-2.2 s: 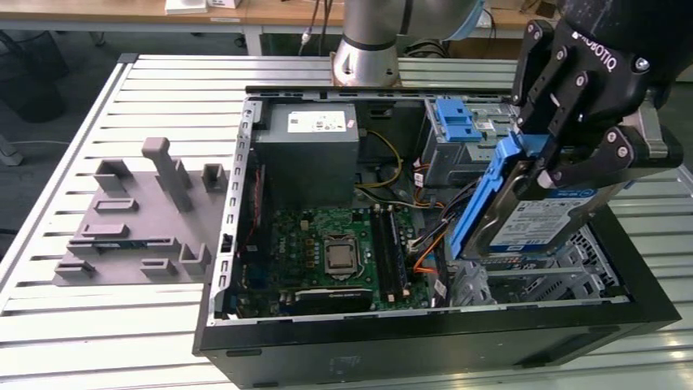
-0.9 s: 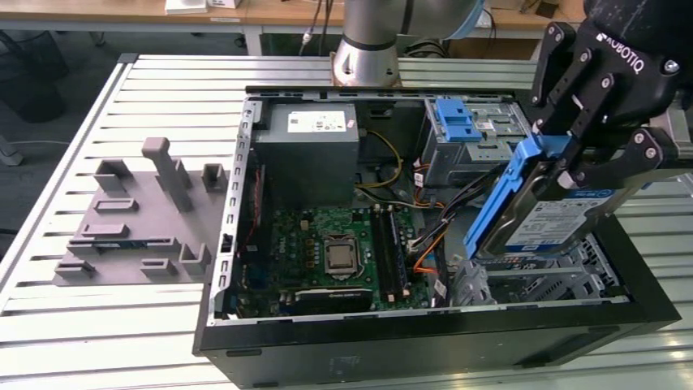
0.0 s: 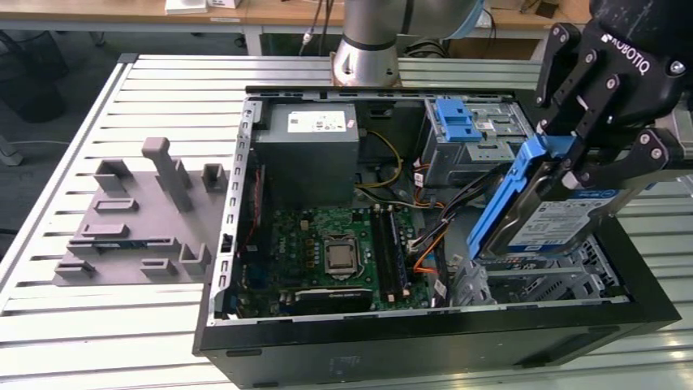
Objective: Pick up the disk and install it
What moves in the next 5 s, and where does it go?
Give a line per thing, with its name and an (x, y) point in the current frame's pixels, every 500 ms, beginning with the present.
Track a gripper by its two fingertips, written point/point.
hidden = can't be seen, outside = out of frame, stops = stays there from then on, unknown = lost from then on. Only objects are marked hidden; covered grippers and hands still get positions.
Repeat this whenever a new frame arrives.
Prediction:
gripper: (539, 167)/(552, 193) (542, 169)/(555, 194) (544, 170)/(557, 195) (546, 171)/(559, 196) (548, 172)/(562, 197) (549, 172)/(563, 198) (550, 173)/(563, 199) (550, 175)/(563, 200) stops

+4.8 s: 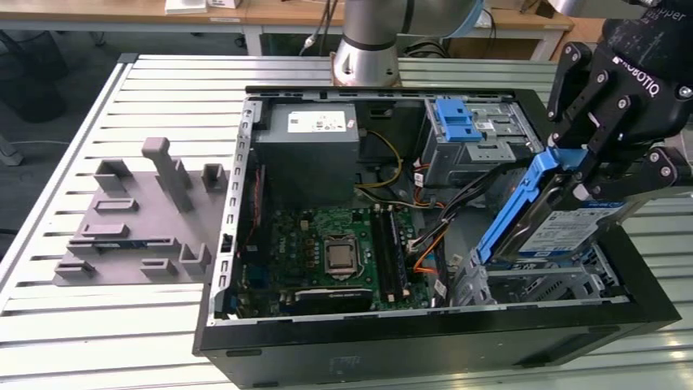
hard disk in blue caddy: (575, 208) (574, 210) (574, 211) (573, 212) (572, 214) (570, 215) (568, 217) (566, 219) (565, 220) stops
gripper: (549, 178)/(562, 203) (548, 180)/(561, 206) (547, 182)/(560, 207) (546, 183)/(559, 208) (545, 185)/(558, 210) (544, 186)/(557, 211) (543, 188)/(555, 213) (541, 190)/(554, 215) (540, 192)/(552, 217) (538, 195)/(550, 219) (537, 197)/(549, 222)

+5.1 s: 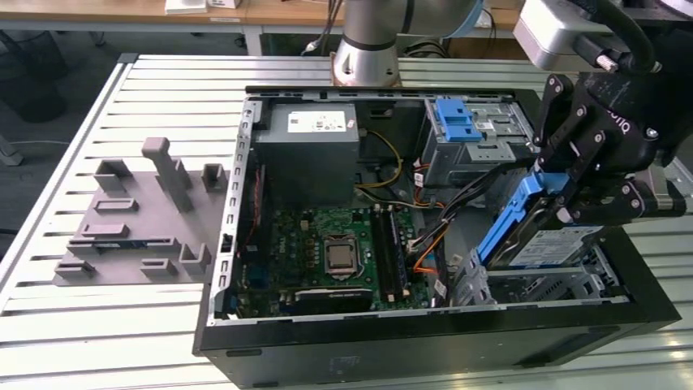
hard disk in blue caddy: (561, 224) (559, 226) (557, 228) (555, 231) (553, 233) (551, 234) (549, 235) (547, 237) (546, 238) stops
gripper: (536, 198)/(548, 222) (535, 200)/(546, 225) (533, 203)/(544, 227) (531, 205)/(542, 230) (530, 207)/(541, 232) (528, 209)/(539, 234) (527, 211)/(537, 235) (525, 213)/(536, 237) (524, 215)/(534, 239) stops

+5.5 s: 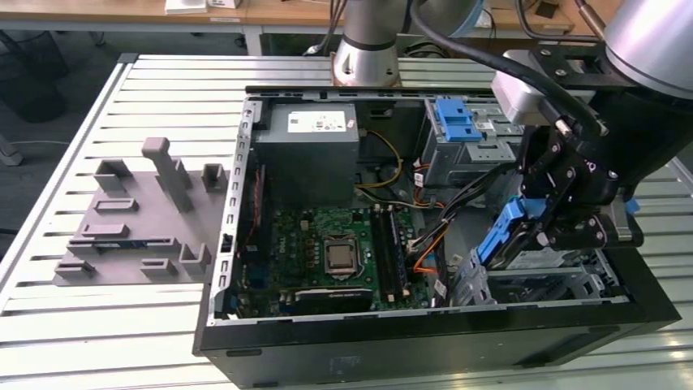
hard disk in blue caddy: (541, 242) (540, 243) (539, 244) (537, 246) (536, 247) (528, 256) (513, 274) stops
gripper: (520, 220)/(530, 244) (519, 221)/(529, 245) (518, 223)/(528, 247) (517, 225)/(527, 248) (516, 225)/(526, 249) (516, 225)/(526, 249) (515, 222)/(528, 252) (515, 222)/(528, 252) (516, 226)/(526, 249) (521, 236)/(521, 238) (521, 237)/(521, 237)

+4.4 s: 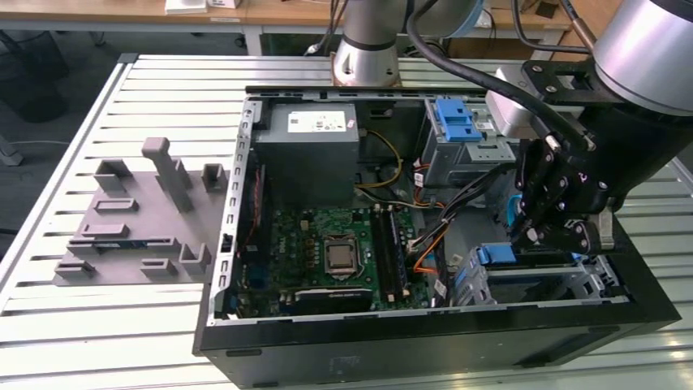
gripper: (519, 234)/(523, 241) (521, 237)/(521, 237) (521, 237)/(521, 237) (521, 237)/(521, 237) (524, 237)/(524, 237) (530, 237)/(531, 237) (538, 236)/(538, 237) (545, 236)/(545, 236) (547, 235)/(548, 236) (549, 234)/(549, 234) (552, 232)/(553, 232)

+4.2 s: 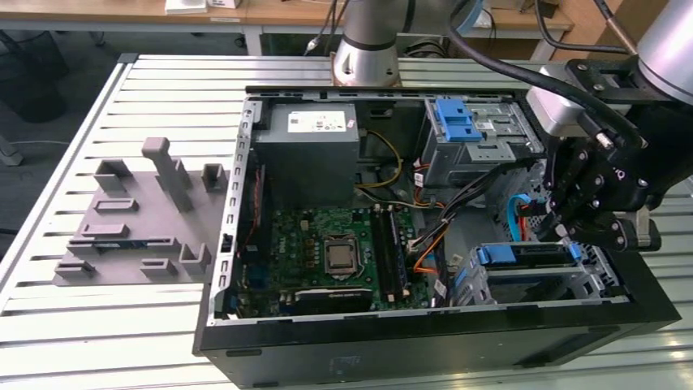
gripper: (548, 235)/(548, 235) (550, 233)/(550, 234) (554, 230)/(555, 231) (559, 227)/(559, 228) (560, 224)/(560, 224) (560, 220)/(560, 220) (562, 217)/(563, 217) (563, 214)/(563, 214) (561, 210)/(561, 210) (560, 207)/(560, 208) (558, 205)/(559, 205)

